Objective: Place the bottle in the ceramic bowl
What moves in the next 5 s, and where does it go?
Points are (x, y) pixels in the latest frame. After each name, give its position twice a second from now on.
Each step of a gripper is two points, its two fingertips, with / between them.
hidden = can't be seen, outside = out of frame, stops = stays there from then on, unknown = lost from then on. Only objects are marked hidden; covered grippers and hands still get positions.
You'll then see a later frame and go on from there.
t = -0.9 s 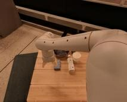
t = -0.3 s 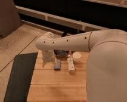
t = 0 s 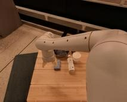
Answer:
robot's right gripper: (44, 68)/(56, 67) (44, 68)/(56, 67) (44, 68)/(56, 67) (44, 66)/(56, 65) (50, 64)/(62, 61) (58, 64)/(69, 63) (61, 63)/(72, 63) (65, 60)/(76, 60) (67, 60)/(78, 62) (66, 64)/(75, 65) (65, 66)/(75, 66)

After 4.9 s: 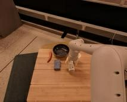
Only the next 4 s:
white bottle: (71, 64) (71, 63) (71, 62) (71, 59) (71, 51) (68, 44) (62, 44) (59, 47) (58, 48)
robot's right gripper: (65, 66)/(75, 66) (67, 67)/(73, 67) (70, 66)/(70, 66) (69, 62)/(70, 62) (69, 52)/(70, 52) (67, 46)/(68, 46) (61, 48)/(61, 48) (58, 51)/(58, 50) (56, 52)/(59, 51)

